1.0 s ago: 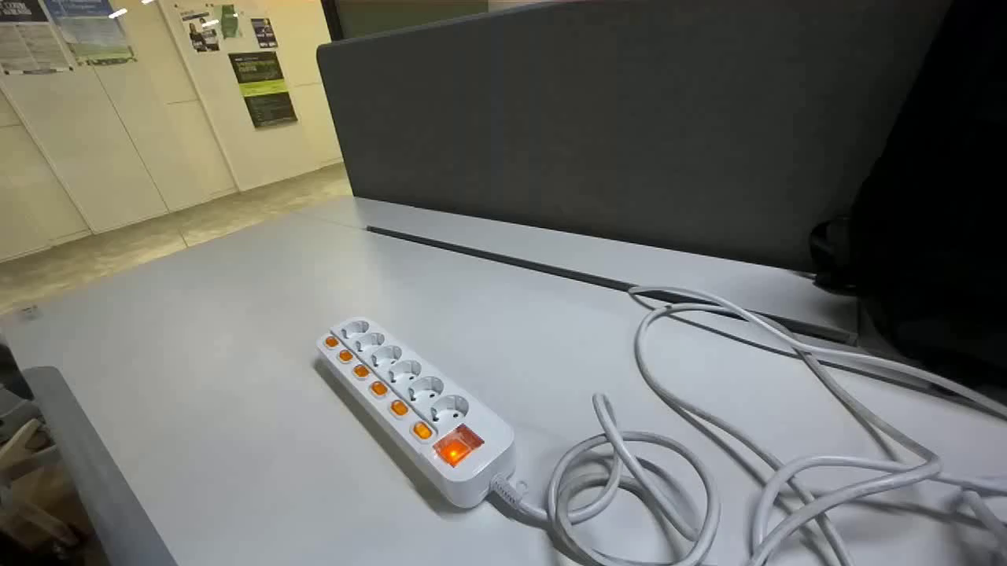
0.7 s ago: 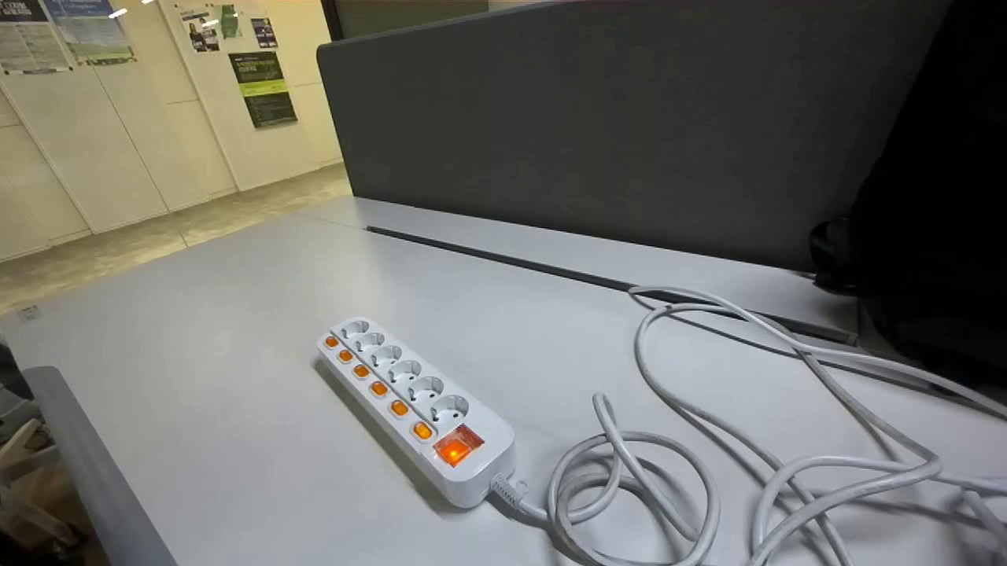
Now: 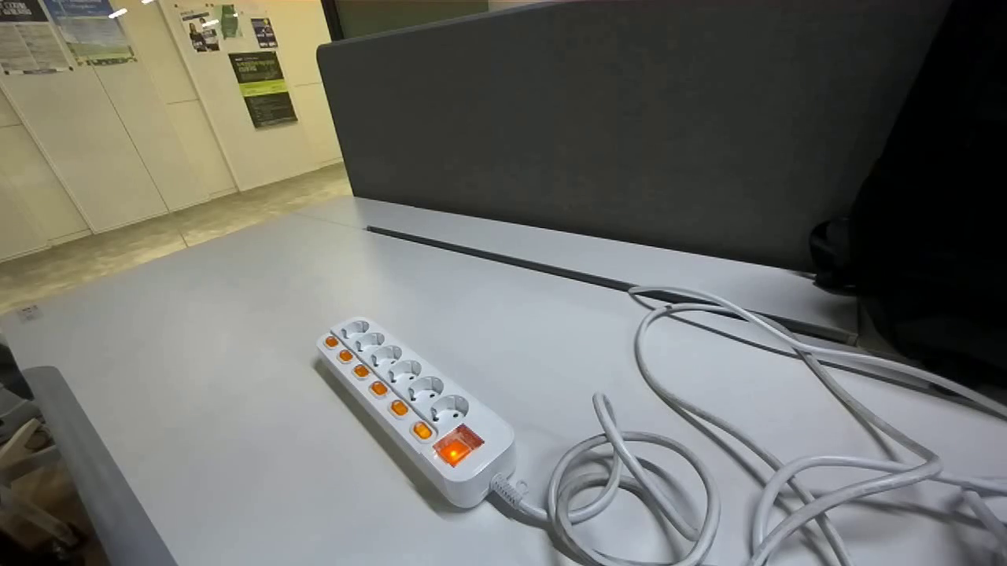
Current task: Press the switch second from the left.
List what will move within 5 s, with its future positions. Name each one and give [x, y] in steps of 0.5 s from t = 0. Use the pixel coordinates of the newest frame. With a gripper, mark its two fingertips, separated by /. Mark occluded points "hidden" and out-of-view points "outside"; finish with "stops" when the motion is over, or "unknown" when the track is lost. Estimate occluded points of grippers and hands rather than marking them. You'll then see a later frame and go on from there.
black robot gripper: outside [159, 95]/[205, 55] [230, 220]/[267, 215] [266, 265]/[290, 262] [302, 310]/[313, 308] [314, 323]/[323, 321] [322, 331]/[330, 330] [325, 341]/[333, 339] [327, 352]/[335, 349] stops

